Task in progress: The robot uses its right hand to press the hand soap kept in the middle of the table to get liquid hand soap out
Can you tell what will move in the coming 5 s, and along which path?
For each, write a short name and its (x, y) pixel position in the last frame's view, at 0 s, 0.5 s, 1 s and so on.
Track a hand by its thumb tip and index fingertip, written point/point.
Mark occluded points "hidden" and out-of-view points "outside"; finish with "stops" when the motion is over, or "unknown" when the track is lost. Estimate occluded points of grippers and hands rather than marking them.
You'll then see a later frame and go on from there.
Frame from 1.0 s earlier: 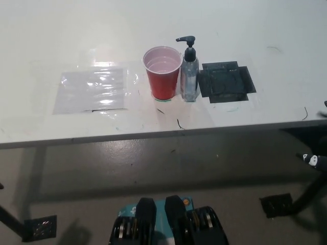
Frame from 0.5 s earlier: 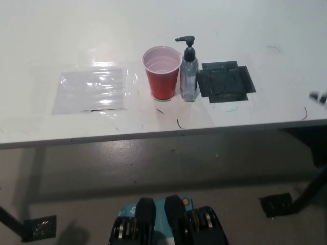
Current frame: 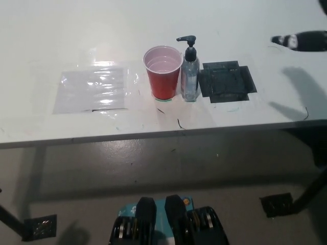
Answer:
right robot hand: (272, 40)/(302, 0) (232, 49)/(232, 0) (203, 63)/(182, 6) (189, 79)/(160, 23) (183, 87)/(155, 36) (181, 90)/(153, 38) (180, 94)/(153, 41) (181, 94)/(155, 42) (182, 90)/(158, 39) stops

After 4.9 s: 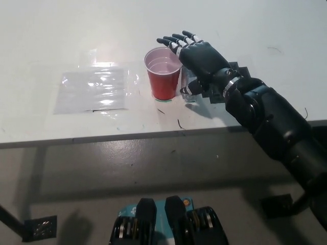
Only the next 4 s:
right robot hand: (180, 91)/(157, 40) (179, 92)/(156, 41) (189, 43)/(166, 0) (214, 7)/(203, 0) (243, 27)/(250, 0) (270, 93)/(280, 31) (283, 141)/(300, 79) (290, 166)/(313, 111) (292, 170)/(318, 116)

